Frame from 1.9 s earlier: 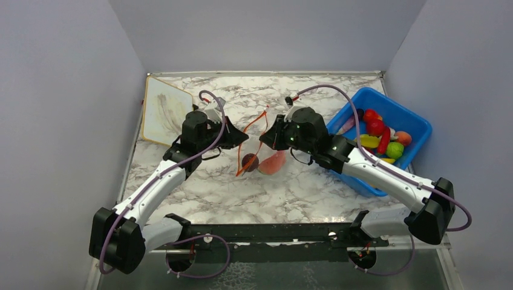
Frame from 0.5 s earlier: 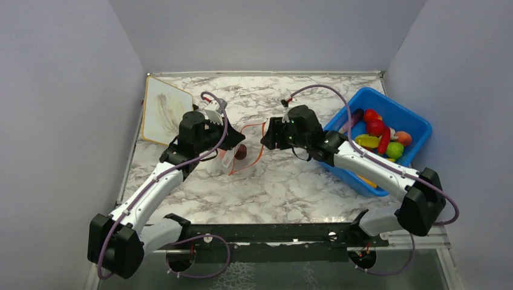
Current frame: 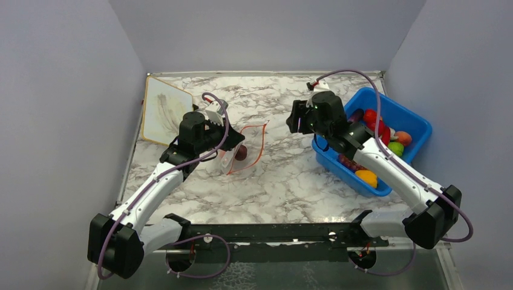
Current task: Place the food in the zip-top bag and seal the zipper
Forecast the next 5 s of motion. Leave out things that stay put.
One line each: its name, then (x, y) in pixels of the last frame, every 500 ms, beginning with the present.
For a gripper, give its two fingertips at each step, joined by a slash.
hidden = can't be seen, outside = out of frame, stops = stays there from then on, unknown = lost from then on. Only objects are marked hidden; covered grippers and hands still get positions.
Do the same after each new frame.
yellow banana: hidden (371, 156) (371, 156) (371, 156) (371, 156) (370, 156) (370, 150) (365, 138) (341, 125) (304, 125) (273, 148)
robot's right gripper: (289, 120)/(303, 119) (338, 108)/(352, 112) (355, 124)/(367, 128) (356, 136)/(366, 138) (356, 142)/(365, 144) (358, 142)/(361, 143) (358, 136)/(361, 136) (359, 115)/(362, 116) (335, 102)/(338, 102) (300, 118)/(301, 116) (277, 145)/(276, 143)

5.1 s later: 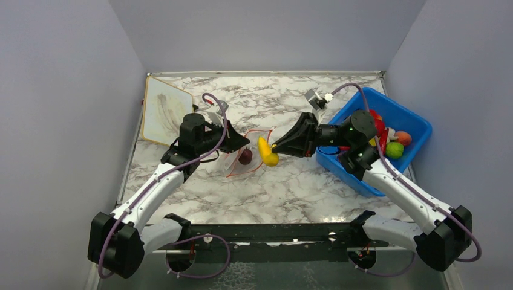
dark purple plum: (245, 157) (248, 159) (249, 159) (255, 158) (256, 157) (253, 157) (249, 156) (246, 153) stops
watermelon slice: (234, 161) (238, 163) (240, 164) (248, 166) (250, 165) (247, 163) (245, 162) (242, 159) stops
yellow banana: (267, 152) (261, 154) (267, 144) (267, 143) (262, 149) (258, 156) (255, 157) (252, 154) stops
robot's right gripper: (273, 148)/(272, 146) (264, 150)/(264, 148) (264, 142)/(264, 140) (264, 147)/(265, 145) (260, 150)/(261, 147) (258, 152)/(261, 141) (263, 135)/(272, 125) (296, 117)/(312, 115) (342, 115)/(355, 122) (359, 127)/(370, 146) (364, 130)/(370, 151)

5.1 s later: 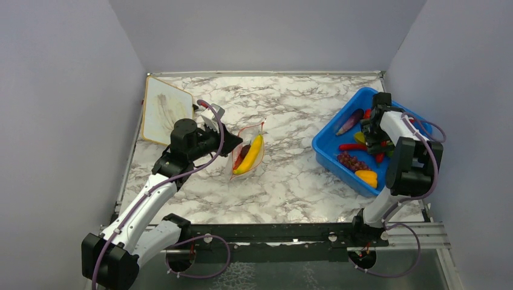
clear zip-top bag with orange zipper: (248, 151) (248, 151) (248, 151) (248, 150) (249, 148) (252, 140) (253, 139) (252, 142) (254, 143) (252, 145) (251, 147)
dark purple plum: (245, 151) (245, 151) (245, 151) (245, 151) (246, 150) (250, 142) hidden hidden hidden hidden (251, 146)
watermelon slice: (239, 159) (239, 159) (239, 159) (239, 159) (240, 156) (243, 148) (245, 146) (245, 147) (247, 150) hidden hidden
yellow banana: (251, 155) (251, 155) (251, 155) (251, 155) (251, 153) (255, 145) (256, 144) (254, 149) (256, 153) stops
yellow-green starfruit: (366, 139) (369, 141) (371, 142) (373, 136) (364, 117) (327, 122) (295, 128) (266, 136) (257, 144) (250, 146) (245, 147)
straight red chili pepper: (382, 145) (382, 149) (381, 159) (379, 162) (379, 162) hidden hidden (380, 161) stops
robot's left gripper: (242, 138)/(242, 138) (243, 139)/(243, 139) (243, 139)/(243, 139) (242, 138)/(243, 139) (243, 136)/(243, 136) (247, 120)/(247, 120) (249, 124)/(250, 124) (251, 126)/(251, 126) (251, 127)/(251, 127) (251, 129)/(251, 129) (247, 130)/(247, 130)
robot's right gripper: (365, 133)/(369, 154) (365, 138)/(368, 152) (366, 144)/(369, 152) (370, 137)/(373, 145) (360, 121)/(365, 129) (320, 126)/(326, 130) (299, 133)/(304, 136) (261, 144)/(267, 147) (257, 142)/(266, 146) (255, 139)/(267, 143) (262, 136)/(276, 135)

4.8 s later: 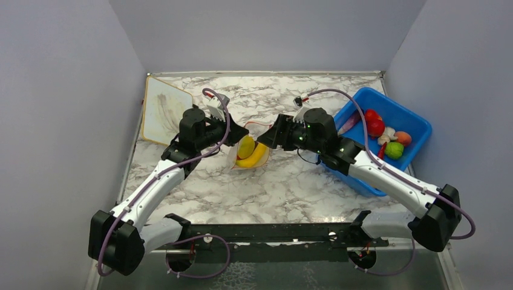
dark purple plum: (252, 147) (250, 146) (252, 147) (254, 149) (256, 151) (256, 151) (256, 151) (257, 152) (257, 143) (254, 136) (251, 138)
yellow banana: (253, 156) (253, 154) (254, 156) (256, 159) (257, 161) (256, 161) (256, 161) (256, 163) (257, 153) (256, 145) (255, 145)
yellow-green starfruit: (246, 147) (244, 147) (245, 148) (247, 151) (248, 153) (248, 153) (248, 153) (249, 152) (250, 141) stops
red pomegranate: (375, 127) (375, 127) hidden hidden (375, 128) (374, 129) (373, 129) (368, 124) (359, 117) (330, 117) (294, 123)
robot's left gripper: (248, 130)/(248, 130) (246, 131)/(246, 131) (245, 133)/(245, 133) (251, 138)/(251, 138) (254, 142)/(254, 142) (254, 143)/(254, 143) (254, 143)/(254, 143) (252, 142)/(252, 142) (252, 123)/(252, 123) (249, 115)/(249, 115) (253, 125)/(253, 125)
robot's right gripper: (258, 139)/(271, 140) (287, 115)/(303, 115) (335, 108)/(348, 112) (368, 114)/(388, 121) (366, 127)/(387, 133) (367, 125)/(388, 131) (368, 127)/(384, 131) (365, 121)/(381, 127) (357, 115)/(374, 121) (328, 114)/(345, 117) (286, 128)/(302, 126)

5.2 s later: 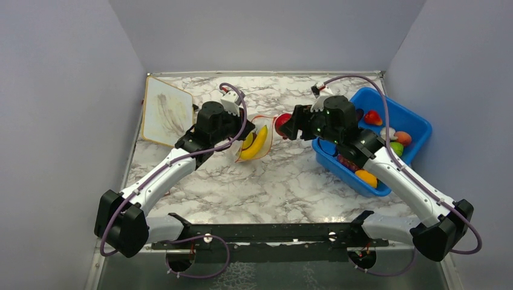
clear zip-top bag with orange zipper: (253, 139) (255, 143) (257, 146) (258, 147) stops
yellow banana: (256, 145) (257, 149) (258, 153) stops
red pomegranate: (284, 125) (274, 130) (268, 133) (266, 141) (262, 151) (258, 155) stops
robot's right gripper: (281, 127)/(296, 125) (265, 134)/(277, 133) (262, 137)/(275, 137) (263, 137)/(277, 136) (264, 138)/(278, 137) (275, 123)/(288, 120) (326, 107)/(341, 109) (363, 106)/(380, 110) (367, 117)/(380, 120) (368, 114)/(380, 117) (370, 115)/(378, 117)

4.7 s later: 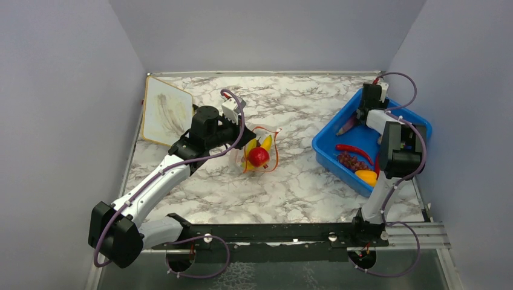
yellow banana: (260, 153) (260, 153) (260, 154) (260, 154) (260, 154) (259, 155) (259, 161) (259, 163) stops
small red tomato: hidden hidden hidden (364, 114) (355, 104) (322, 112) (284, 144) (268, 157) (265, 150) (263, 146) (260, 146)
robot's right gripper: (368, 116)/(379, 119) (370, 115)/(377, 117) (369, 117)/(376, 119) (368, 115)/(375, 117) (357, 102)/(365, 104) (325, 107)/(331, 106) (287, 142)/(289, 137) (270, 155)/(271, 148) (266, 148)/(269, 142) (263, 147)/(268, 140) (259, 145)/(269, 133)

